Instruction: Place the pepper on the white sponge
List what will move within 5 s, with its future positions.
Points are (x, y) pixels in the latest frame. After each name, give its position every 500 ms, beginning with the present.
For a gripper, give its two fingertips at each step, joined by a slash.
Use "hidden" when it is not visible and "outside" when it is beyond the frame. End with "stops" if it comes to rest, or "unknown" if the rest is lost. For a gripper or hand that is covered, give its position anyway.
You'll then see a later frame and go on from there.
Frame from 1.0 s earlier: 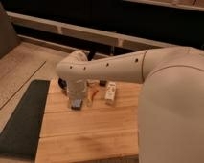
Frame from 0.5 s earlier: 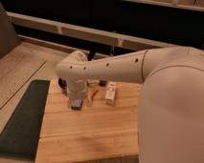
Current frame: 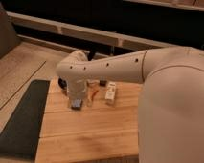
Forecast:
robot's right gripper: (70, 107)/(90, 105) (70, 107)/(90, 105) (77, 93)/(96, 92) (78, 90)/(96, 89) (84, 90)/(101, 90) (86, 93)/(103, 94) (87, 92)/(104, 92) (89, 92)/(105, 91) (85, 96)/(100, 95) (84, 98)/(100, 97) (86, 101)/(99, 100)

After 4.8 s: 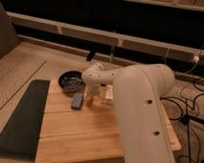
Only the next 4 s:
orange-red pepper: (91, 97) (93, 97) (93, 96) (87, 92) (80, 90) (73, 93) (74, 95) (74, 98) (74, 100)
robot's right gripper: (85, 100)/(100, 99) (89, 101)/(95, 100) (95, 97)/(96, 97) (87, 92)/(88, 92) (78, 93)/(79, 93) (72, 97)/(73, 96) (71, 101)/(72, 101) (68, 103)/(80, 100) (65, 105)/(83, 102)

